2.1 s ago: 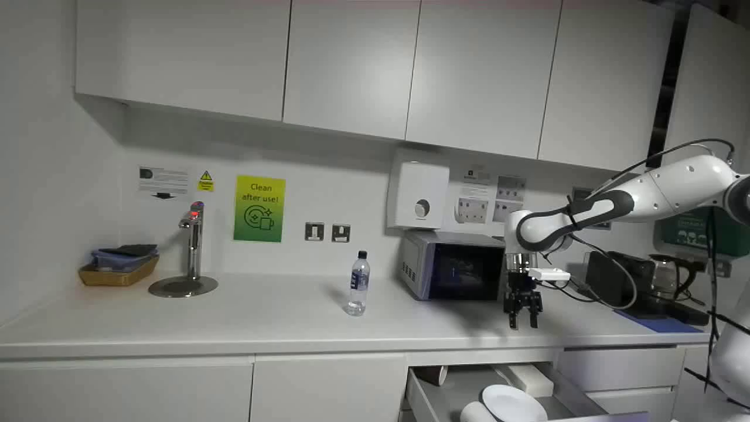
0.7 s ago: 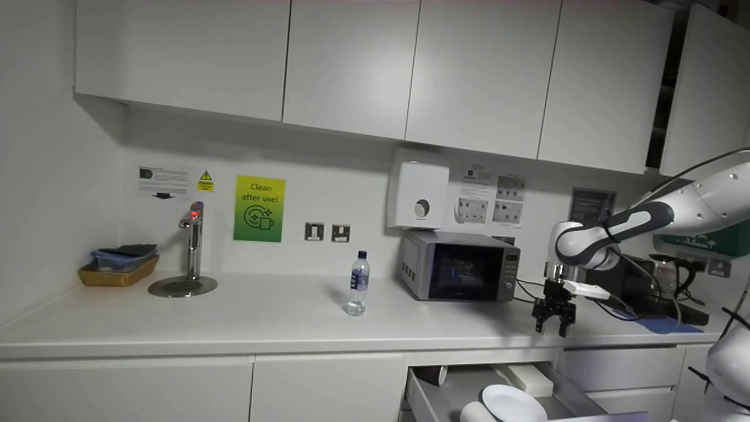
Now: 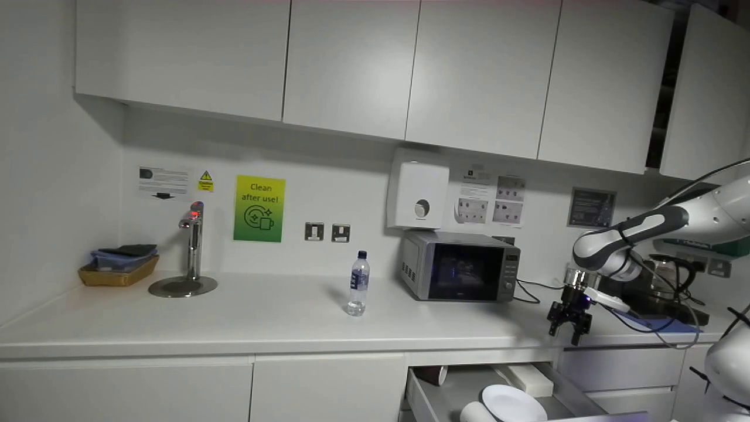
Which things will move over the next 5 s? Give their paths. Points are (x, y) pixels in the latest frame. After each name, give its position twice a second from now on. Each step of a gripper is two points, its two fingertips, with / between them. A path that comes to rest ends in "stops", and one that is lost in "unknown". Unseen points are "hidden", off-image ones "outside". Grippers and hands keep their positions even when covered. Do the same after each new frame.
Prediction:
gripper: (573, 344)/(552, 338) (575, 349)/(554, 342) (581, 362)/(558, 353) (577, 379)/(556, 367) (577, 398)/(556, 388) (567, 401)/(546, 393) (566, 401)/(546, 392) (560, 397)/(541, 385) (560, 402)/(541, 390) (557, 407)/(539, 395) (550, 410)/(532, 399)

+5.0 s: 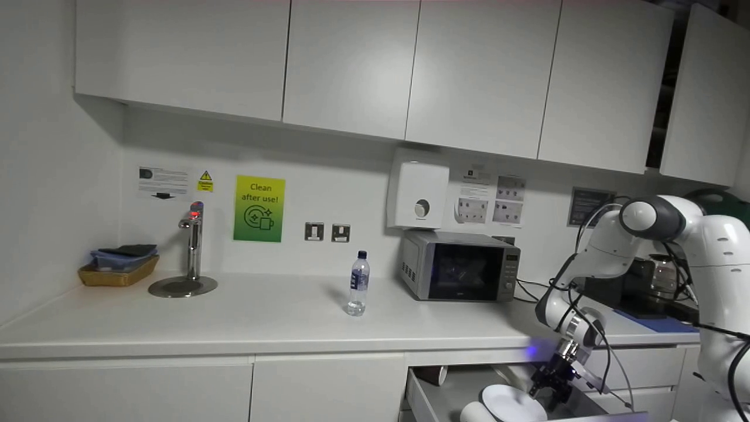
white plate: (514, 406) (514, 406) (514, 407) (510, 410) (510, 409) (510, 407) (514, 407) (517, 405) (517, 399) (515, 391) (514, 382)
gripper: (550, 410)/(532, 399) (544, 411)/(527, 401) (537, 413)/(527, 407) (533, 412)/(531, 411) (532, 408)/(531, 407) (530, 400)/(530, 400) (533, 398)/(532, 398) (535, 392)/(534, 392) (534, 381)/(534, 381) (532, 371)/(532, 371) (531, 360)/(530, 360)

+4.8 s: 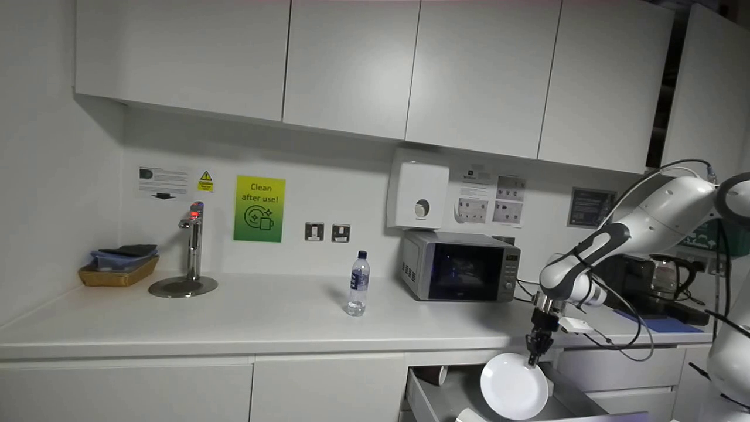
white plate: (514, 387) (514, 374) (517, 370) (518, 362) (519, 353) (520, 337) (528, 326) (535, 318) (540, 313) (545, 311) (549, 308)
gripper: (531, 366)/(531, 366) (532, 353)/(531, 353) (535, 349)/(534, 349) (536, 342)/(535, 342) (538, 335)/(537, 335) (539, 320)/(539, 319) (549, 309)/(548, 309) (559, 307)/(558, 307) (564, 303)/(564, 303) (572, 300)/(571, 300) (575, 301)/(574, 300)

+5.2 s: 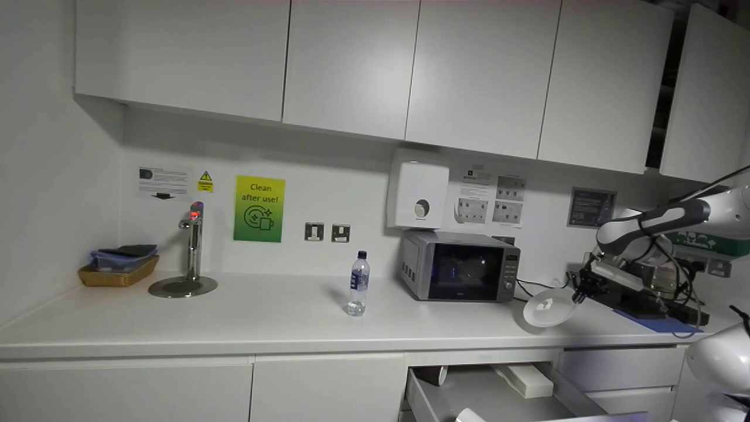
white plate: (551, 307) (551, 307) (551, 308) (556, 304) (566, 300) (577, 295) (583, 295) (585, 294) (585, 292) (585, 294) (581, 298)
gripper: (575, 302)/(574, 302) (575, 302)/(574, 302) (575, 303)/(574, 303) (578, 300)/(578, 300) (589, 297)/(589, 296) (600, 295)/(599, 294) (604, 296)/(603, 296) (605, 296)/(605, 295) (605, 295)/(604, 294) (606, 297)/(606, 297) (603, 303)/(602, 302)

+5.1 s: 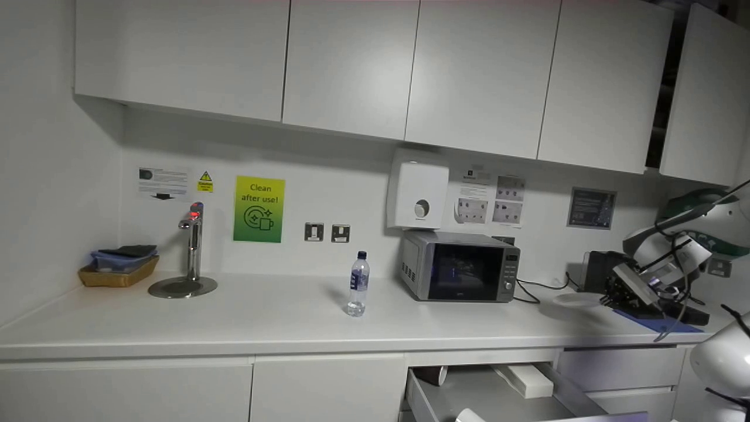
white plate: (580, 299) (574, 305) (573, 309) (572, 310) (571, 313) (568, 314) (564, 314) stops
gripper: (602, 304)/(601, 303) (598, 310)/(597, 309) (597, 313)/(596, 313) (596, 315)/(595, 315) (597, 318)/(596, 317) (595, 319)/(594, 318) (589, 319)/(588, 318) (585, 319)/(585, 318) (583, 319)/(582, 318) (589, 330)/(579, 317) (592, 330)/(575, 310)

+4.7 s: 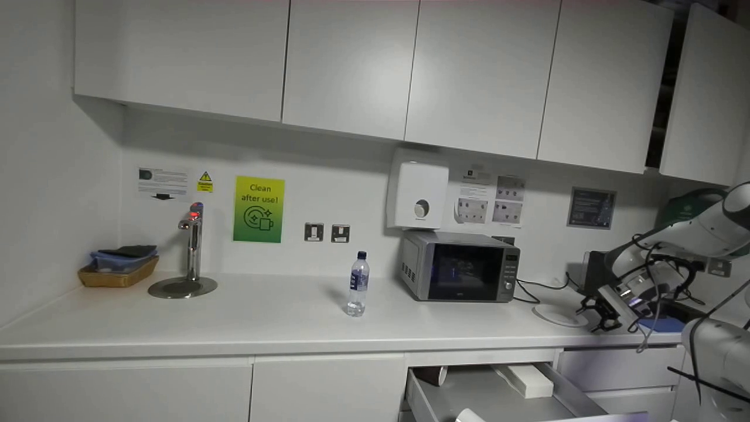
gripper: (590, 330)/(577, 316) (591, 329)/(574, 309) (594, 327)/(575, 308) (594, 324)/(573, 307) (590, 316)/(567, 303) (584, 307)/(561, 297) (575, 297)/(553, 287) (570, 296)/(548, 287) (565, 296)/(544, 291) (556, 291)/(537, 289) (547, 291)/(529, 291)

